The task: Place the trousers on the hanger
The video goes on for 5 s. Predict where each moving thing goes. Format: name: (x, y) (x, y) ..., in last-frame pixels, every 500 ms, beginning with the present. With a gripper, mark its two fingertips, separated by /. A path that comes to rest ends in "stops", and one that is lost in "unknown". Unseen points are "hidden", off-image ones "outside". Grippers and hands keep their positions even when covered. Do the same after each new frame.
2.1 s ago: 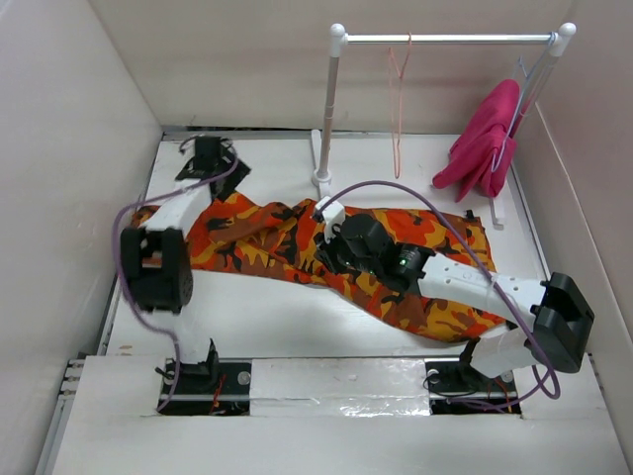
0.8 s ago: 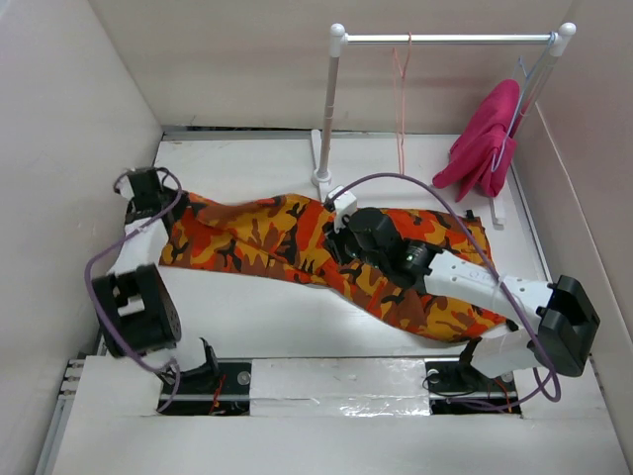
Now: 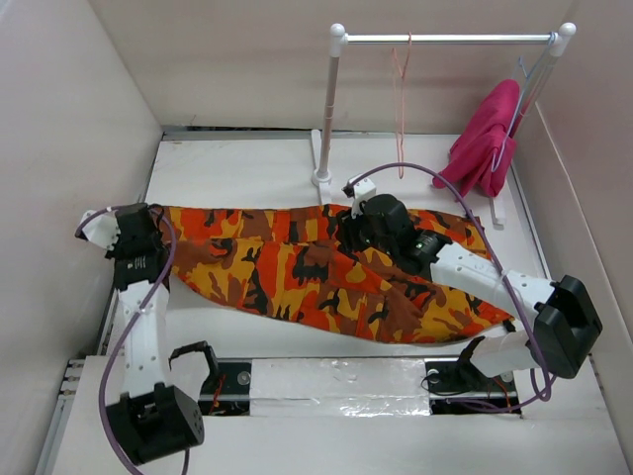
orange camouflage trousers: (344, 269) (338, 269) (338, 269) (338, 269) (334, 264) (330, 259) (330, 259) (332, 259) (338, 264) (348, 273) (353, 264)
robot's left gripper: (138, 244)/(140, 240) (121, 247)/(122, 244) (141, 231)/(143, 229) (154, 224)/(157, 222) (176, 221)/(178, 220) (177, 221)/(180, 220) (173, 223)/(176, 221) (166, 222)/(168, 220) (166, 221)/(168, 219) (145, 222)/(148, 220) (152, 239)/(154, 237)
robot's right gripper: (336, 233)/(347, 227) (349, 226)/(359, 222) (401, 224)/(401, 224) (471, 245)/(482, 256) (463, 269)/(468, 278) (465, 239)/(472, 250) (480, 276)/(486, 290) (483, 298)/(483, 298) (538, 260)/(538, 260) (555, 259)/(555, 259) (518, 246)/(518, 246)

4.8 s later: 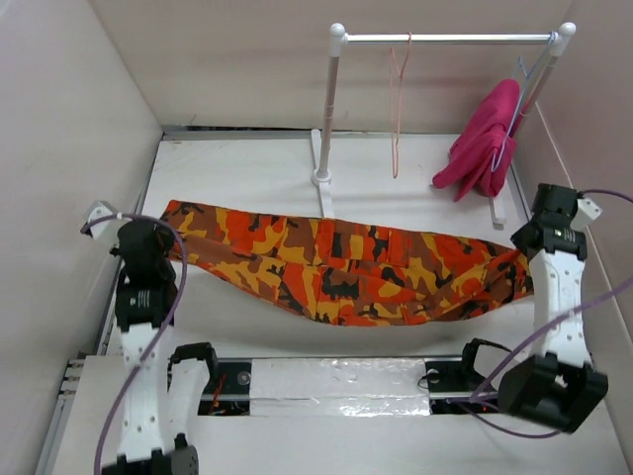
orange camouflage trousers: (352, 267) (354, 259) (353, 254) (352, 253) (350, 249) (334, 253) (338, 252) (347, 252) stops
robot's left gripper: (152, 229)/(154, 226) (138, 230)/(140, 227) (137, 213)/(140, 212) (152, 194)/(154, 193) (135, 199)/(137, 197) (122, 243)/(125, 240) (133, 214)/(136, 212) (142, 208)/(144, 206) (149, 199)/(151, 198) (145, 202)/(163, 189) (248, 167)/(250, 166)
robot's right gripper: (528, 246)/(528, 246) (520, 234)/(520, 234) (511, 228)/(511, 228) (503, 226)/(503, 226) (501, 213)/(501, 213) (495, 219)/(495, 219) (495, 219)/(495, 219) (506, 222)/(506, 222) (507, 223)/(507, 223) (500, 205)/(515, 223) (514, 245)/(525, 271)

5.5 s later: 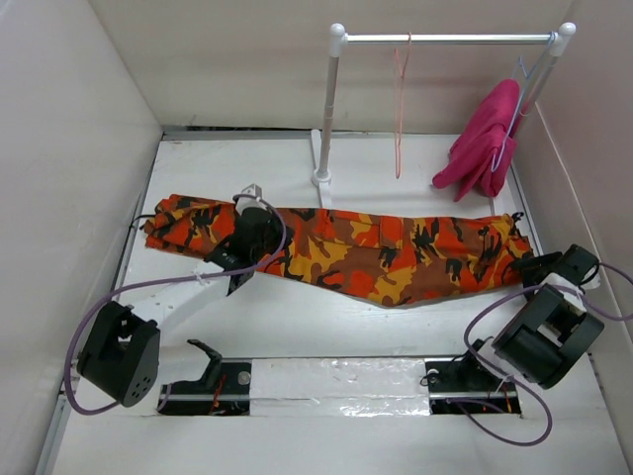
orange camouflage trousers: (348, 252) (325, 252) (303, 251) (291, 253) (316, 247) (346, 261) (336, 261) (299, 272) (291, 275) (291, 275) (295, 269)
robot's left gripper: (291, 231)/(294, 230) (284, 244)/(286, 243) (282, 251)/(284, 251) (283, 272)/(285, 271) (333, 307)/(336, 307) (390, 308)/(393, 308) (262, 225)/(271, 221) (223, 219)/(235, 215) (242, 221)/(255, 216) (259, 248)/(270, 241) (246, 258)/(255, 249)
robot's right gripper: (518, 267)/(524, 289) (498, 240)/(498, 240) (377, 269)/(377, 269) (354, 226)/(354, 226) (427, 196)/(427, 196) (408, 186)/(408, 186) (338, 169)/(338, 169) (200, 216)/(212, 212) (268, 245)/(268, 245) (364, 303)/(386, 302) (387, 283)/(387, 283)

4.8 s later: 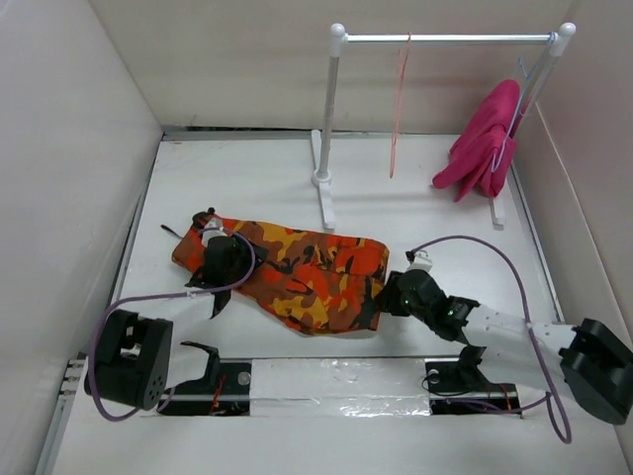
orange camouflage trousers: (291, 275) (300, 264) stops
pink wire hanger: (398, 104) (396, 102) (396, 101) (398, 101) (398, 101) (395, 99) (398, 98) (412, 124) (407, 211) (408, 223) (409, 228)
robot's left gripper: (256, 258)/(265, 250) (236, 270)/(245, 261) (256, 240)/(259, 238) (265, 234)/(268, 233) (313, 231)/(316, 231) (310, 232)/(315, 233) (309, 232)/(315, 233) (309, 233)/(322, 236) (358, 220)/(372, 223) (386, 206)/(401, 209) (403, 193)/(414, 195)
robot's right gripper: (376, 298)/(383, 298) (397, 253)/(402, 254) (375, 231)/(375, 231) (381, 226)/(381, 226) (407, 164)/(430, 162) (379, 118)/(395, 117) (389, 118)/(389, 118) (406, 149)/(406, 149) (404, 233)/(404, 233) (401, 241)/(401, 241) (400, 248)/(400, 248)

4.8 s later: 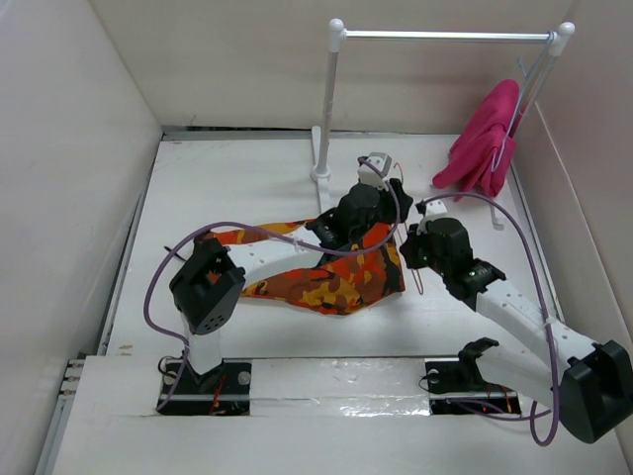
orange camouflage trousers: (304, 262) (304, 262) (304, 262) (304, 262) (311, 262) (331, 260) (357, 259) (366, 261) stops
pink wire hanger: (408, 228) (410, 230) (394, 254) (396, 260) (390, 257) (382, 255) (366, 261) (357, 267) (359, 265) (364, 262) (365, 257)
robot's left gripper: (396, 196)/(411, 199) (405, 197)/(408, 198) (396, 247)/(399, 247) (380, 238)/(382, 237) (374, 233)/(377, 231) (366, 229)/(368, 228) (345, 238)/(347, 238) (350, 239)/(353, 239) (354, 236)/(357, 237) (360, 230)/(364, 231) (361, 229)/(365, 229)
robot's right gripper: (400, 247)/(400, 247) (398, 250)/(404, 249) (410, 245)/(411, 245) (404, 258)/(409, 258) (387, 259)/(393, 258) (415, 247)/(415, 247) (454, 251)/(454, 251) (455, 254)/(455, 254) (431, 220)/(455, 220) (360, 268)/(374, 264) (351, 265)/(351, 265)

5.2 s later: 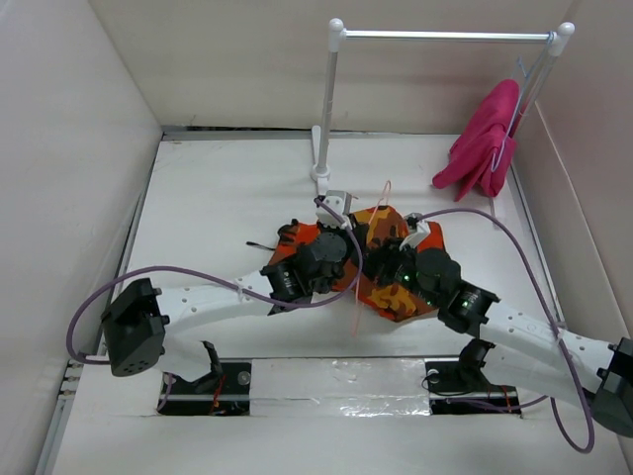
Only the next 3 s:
orange camouflage trousers: (366, 261) (361, 241) (366, 204) (405, 156) (382, 157) (384, 151) (384, 151)
pink wire hanger: (365, 254) (367, 220) (380, 164) (405, 96) (402, 109) stops
robot's left gripper: (364, 222)/(368, 223) (335, 159)/(360, 160) (297, 195)/(315, 195) (291, 238)/(310, 240) (291, 239)/(310, 241) (292, 240)/(312, 242) (280, 238)/(298, 239)
robot's right gripper: (351, 260)/(351, 260) (353, 218)/(353, 218) (373, 147)/(373, 147) (393, 94)/(393, 94) (394, 102)/(395, 104) (403, 98)/(420, 110) (413, 206)/(433, 190)

